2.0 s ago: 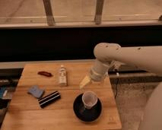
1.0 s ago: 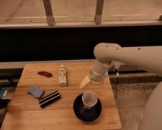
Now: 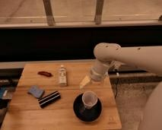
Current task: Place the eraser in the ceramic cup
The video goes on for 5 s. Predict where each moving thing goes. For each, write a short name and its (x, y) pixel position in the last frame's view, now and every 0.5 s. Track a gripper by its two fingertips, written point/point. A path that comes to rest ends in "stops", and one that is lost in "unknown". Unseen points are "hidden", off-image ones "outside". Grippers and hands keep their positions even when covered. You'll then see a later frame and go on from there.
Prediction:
robot's right gripper: (82, 90)/(100, 87) (81, 89)/(98, 84) (65, 87)/(78, 76) (55, 86)/(67, 73) (57, 90)/(69, 76) (50, 94)/(60, 79) (40, 94)/(48, 79) (39, 94)/(48, 78) (38, 100)/(46, 84) (35, 107)/(43, 90) (35, 111)/(42, 94)

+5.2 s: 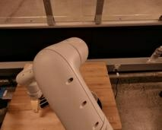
black eraser with white stripes: (50, 100) (50, 100) (50, 100) (51, 100) (50, 99) (50, 94) (51, 85) (52, 84) (58, 72) (72, 68) (76, 68)
robot's right gripper: (37, 113)/(44, 96) (41, 113)/(47, 97) (41, 112)/(47, 96) (42, 108)/(45, 101) (43, 104)/(43, 103) (39, 96)/(39, 95) (42, 83)/(43, 83) (42, 83)/(43, 82) (48, 70)/(48, 69) (62, 61)/(62, 60) (68, 62)/(69, 61)

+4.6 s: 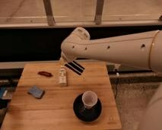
black eraser with white stripes: (75, 68) (76, 68) (81, 69) (88, 73) (89, 81) (86, 89) (86, 91) (85, 92) (86, 92) (87, 92) (87, 92)
robot's right gripper: (65, 61)/(66, 60) (67, 62)/(68, 61) (71, 62)/(72, 61) (82, 66)/(82, 65) (81, 73)/(82, 73) (79, 82)/(80, 82) (79, 85)/(80, 85) (78, 84)/(79, 83) (79, 83)/(80, 82) (73, 85)/(84, 80) (75, 86)/(87, 80)

